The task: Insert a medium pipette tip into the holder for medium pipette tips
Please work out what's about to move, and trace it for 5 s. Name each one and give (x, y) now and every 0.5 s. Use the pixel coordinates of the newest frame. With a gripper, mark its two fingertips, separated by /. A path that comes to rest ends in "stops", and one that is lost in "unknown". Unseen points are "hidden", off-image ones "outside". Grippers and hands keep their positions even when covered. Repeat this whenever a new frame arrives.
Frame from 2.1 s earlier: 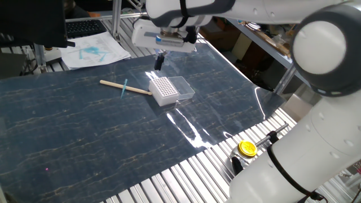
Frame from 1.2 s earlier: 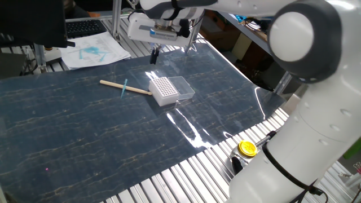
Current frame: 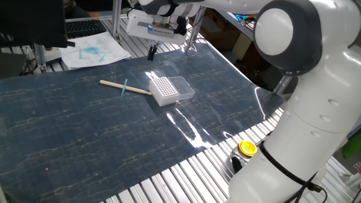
gripper: (150, 60)/(150, 60) (149, 60)/(149, 60) (149, 60)/(149, 60) (147, 61)/(147, 61) (144, 62)/(144, 62) (140, 63)/(140, 63) (138, 66)/(138, 66) (138, 67)/(138, 67) (136, 69)/(136, 69) (135, 73)/(135, 73) (134, 73)/(134, 73)

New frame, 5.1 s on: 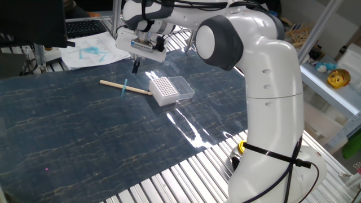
gripper: (134, 73)/(134, 73) (134, 73)/(134, 73) (134, 73)/(134, 73) (133, 73)/(133, 73) (129, 75)/(129, 75) (127, 76)/(127, 76) stops

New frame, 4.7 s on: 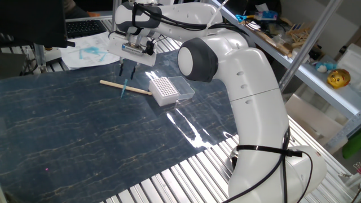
gripper: (126, 78)/(126, 78) (126, 78)/(126, 78) (135, 81)/(116, 75) (134, 84)/(116, 78) (133, 84)/(115, 79) (133, 85)/(115, 80) (133, 85)/(115, 80) (133, 85)/(115, 80) (133, 85)/(115, 80) (125, 82)/(124, 82) (127, 77)/(127, 77)

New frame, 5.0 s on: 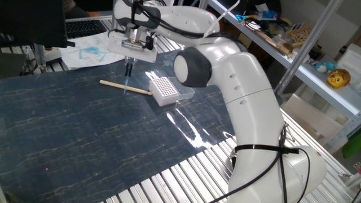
blue pipette tip: (127, 80) (130, 77) (133, 76) (137, 73) (142, 70) (146, 67) (148, 65) (149, 63) stops
blue pipette tip: (125, 87) (129, 85) (131, 83) (136, 80) (142, 77) (146, 74) (149, 72) (150, 70) (152, 69) (144, 87) (138, 100)
gripper: (128, 77)/(127, 76) (131, 73)/(131, 73) (134, 72)/(133, 72) (138, 67)/(138, 67) (142, 65)/(142, 65) (146, 62)/(145, 62) (148, 60)/(147, 60) (148, 58)/(148, 58) stops

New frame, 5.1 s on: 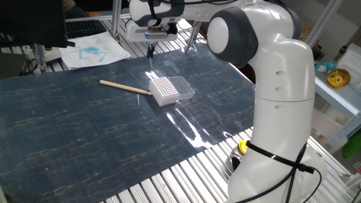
blue pipette tip: (151, 62) (151, 62) (151, 63) (152, 62) (152, 61) (154, 61) (158, 59) (163, 61) (163, 64) (162, 66) (161, 69)
gripper: (150, 58)/(150, 58) (150, 58)/(149, 58) (150, 58)/(150, 58) (150, 59)/(150, 59) (151, 58)/(150, 58) (153, 57)/(152, 57) (156, 56)/(156, 56) (162, 57)/(162, 57) (162, 60)/(162, 60) (162, 61)/(162, 61) (161, 64)/(160, 64)

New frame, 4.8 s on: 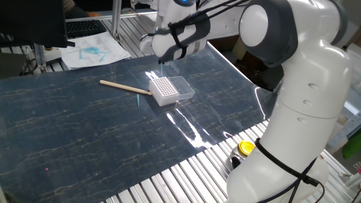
blue pipette tip: (161, 68) (160, 70) (160, 76) (161, 77) (161, 79) (162, 81) (162, 81) stops
gripper: (161, 63)/(161, 63) (160, 65)/(160, 65) (161, 68)/(160, 68) (161, 70)/(160, 70) (161, 71)/(160, 71) (161, 71)/(161, 71) (161, 72)/(161, 72) stops

